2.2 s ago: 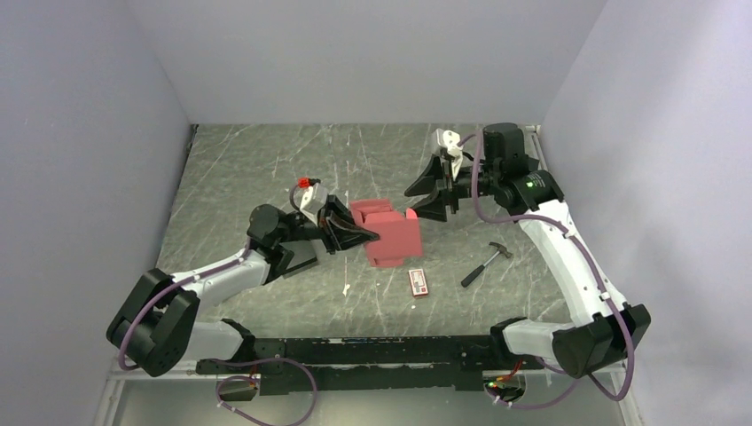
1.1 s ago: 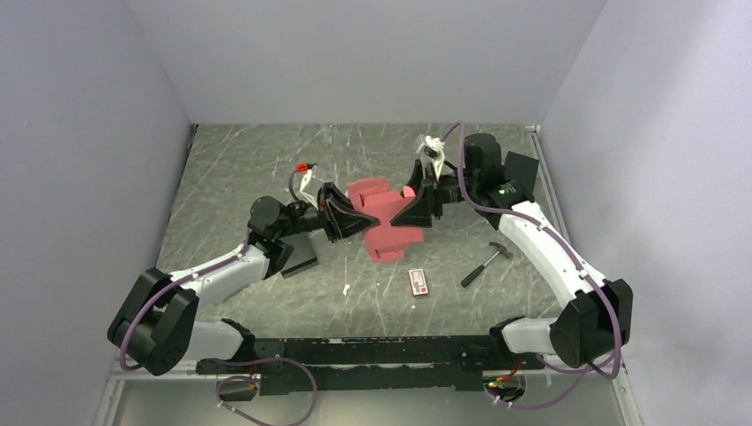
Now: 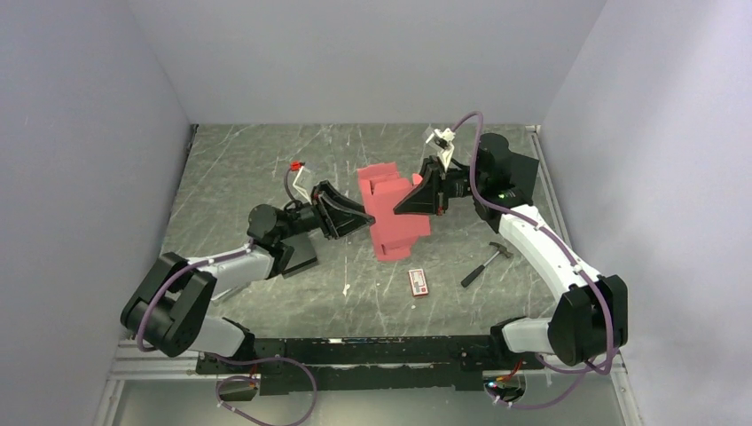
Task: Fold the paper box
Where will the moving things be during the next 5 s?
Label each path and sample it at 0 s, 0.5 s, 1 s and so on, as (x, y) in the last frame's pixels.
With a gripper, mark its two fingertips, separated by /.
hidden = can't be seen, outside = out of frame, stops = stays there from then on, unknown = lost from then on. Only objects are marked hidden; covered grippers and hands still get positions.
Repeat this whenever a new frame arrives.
robot's left gripper: (374, 211)/(374, 217) (373, 215)/(373, 215) (375, 212)/(375, 218) (374, 214)/(375, 218) (374, 198)/(374, 198) (373, 198)/(375, 209) (383, 230)/(383, 231) (383, 223)/(384, 233) (383, 217)/(385, 224) (381, 203)/(381, 203) (372, 198)/(372, 198)
robot's right gripper: (393, 209)/(393, 208) (392, 208)/(392, 207) (391, 208)/(390, 208) (391, 208)/(391, 208) (391, 209)/(391, 208) (391, 209)/(391, 209) (391, 209)/(391, 209) (392, 208)/(392, 208) (392, 208)/(392, 207) (392, 207)/(392, 206) (411, 204)/(413, 190)

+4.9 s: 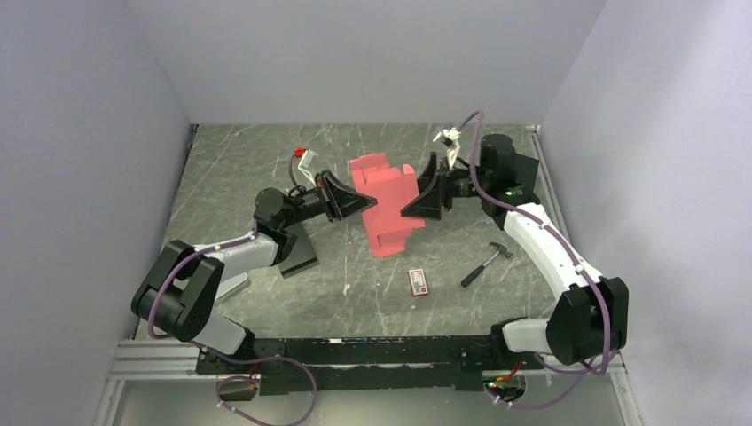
pink paper box: (387, 205) (383, 201) (383, 201) (383, 201) (397, 185) (392, 190) (386, 195) (380, 200) (380, 209) (380, 219) (382, 229)
robot's left gripper: (375, 198)/(375, 198) (371, 196)/(371, 196) (371, 196)/(371, 196) (371, 196)/(371, 196) (352, 196)/(361, 196) (344, 196)/(354, 182) (338, 187)/(351, 173) (345, 188)/(354, 183) (354, 188)/(354, 188) (360, 182)/(360, 182) (371, 197)/(371, 197)
robot's right gripper: (402, 210)/(402, 196) (411, 201)/(413, 191) (410, 200)/(414, 188) (405, 198)/(406, 195) (415, 187)/(415, 187) (402, 205)/(403, 204) (404, 205)/(404, 205) (401, 208)/(401, 207) (392, 223)/(398, 208) (414, 211)/(423, 182) (399, 226)/(404, 197)

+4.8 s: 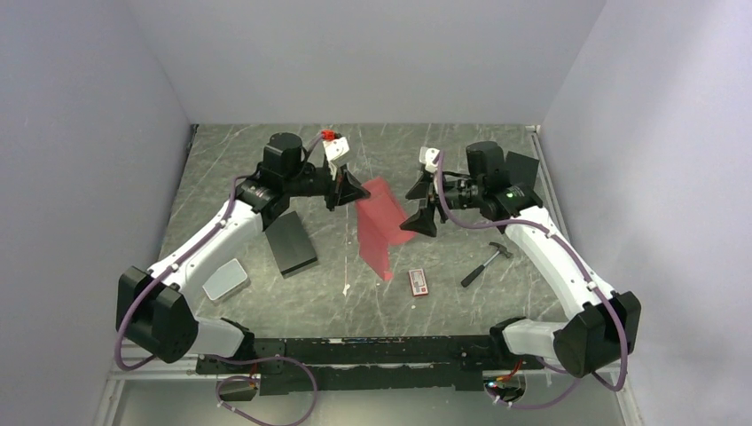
pink paper box: (381, 226) (382, 233) (382, 242) (385, 246) (385, 245) (386, 245) (387, 244) (386, 239) (385, 233) (382, 238) (378, 241)
robot's left gripper: (369, 193)/(369, 193) (370, 199)/(370, 199) (370, 209)/(370, 209) (376, 212)/(376, 212) (376, 212)/(376, 212) (377, 212)/(377, 212) (373, 215)/(373, 215) (370, 210)/(370, 210) (366, 207)/(366, 207) (363, 203)/(366, 205) (347, 185)/(363, 190)
robot's right gripper: (401, 225)/(406, 196) (399, 228)/(402, 200) (401, 213)/(405, 192) (393, 205)/(398, 195) (391, 209)/(397, 198) (392, 208)/(400, 193) (395, 236)/(403, 211) (394, 222)/(402, 207) (394, 217)/(395, 215) stops

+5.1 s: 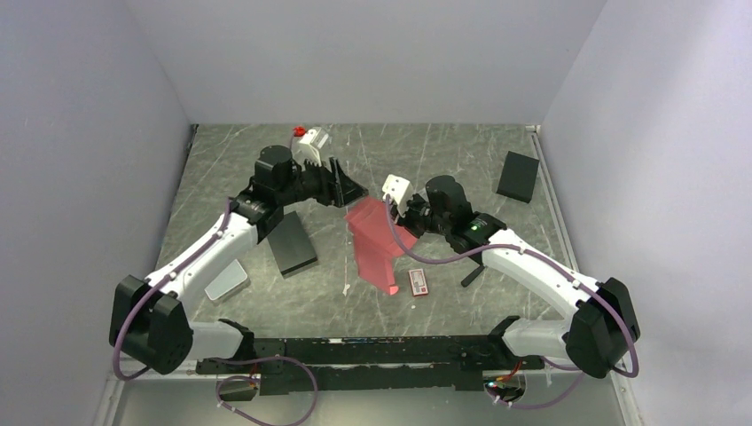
robot's left gripper: (351, 185)/(366, 190) (363, 187)/(378, 191) (367, 192)/(378, 195) (368, 197)/(379, 200) (370, 200)/(381, 203) (370, 202)/(381, 206) (375, 205)/(384, 208) (375, 206)/(384, 209) stops

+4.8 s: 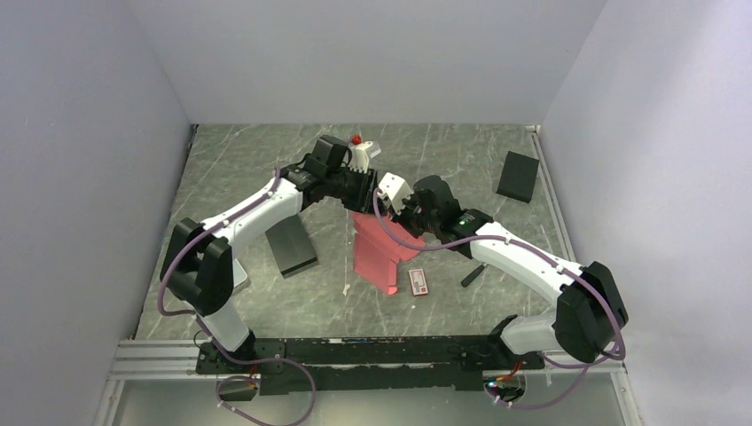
robot's left gripper: (379, 210)/(386, 212) (383, 213)/(387, 214) (382, 212)/(389, 214) (350, 198)/(362, 202) (328, 230)/(336, 230) (340, 222)/(346, 222) (337, 228)/(344, 227) (341, 230)/(346, 229) (344, 229)/(349, 227) (348, 235)/(354, 233) (349, 235)/(354, 232)

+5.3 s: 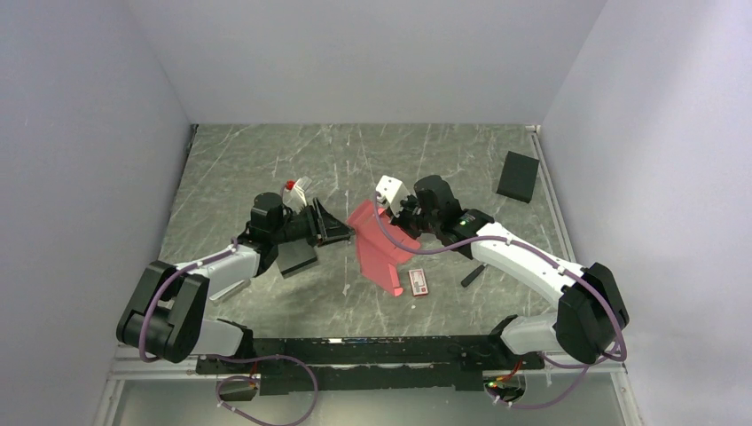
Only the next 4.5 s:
pink paper box: (381, 244) (379, 246) (377, 248) (377, 250) (374, 252) stops
robot's left gripper: (349, 235)/(354, 231) (352, 238)/(357, 234) (356, 240)/(361, 235) (355, 241)/(361, 237) (356, 239)/(362, 237) (354, 234)/(359, 234) (354, 238)/(359, 236) (346, 230)/(352, 227) (333, 231)/(337, 227) (342, 229)/(344, 226)

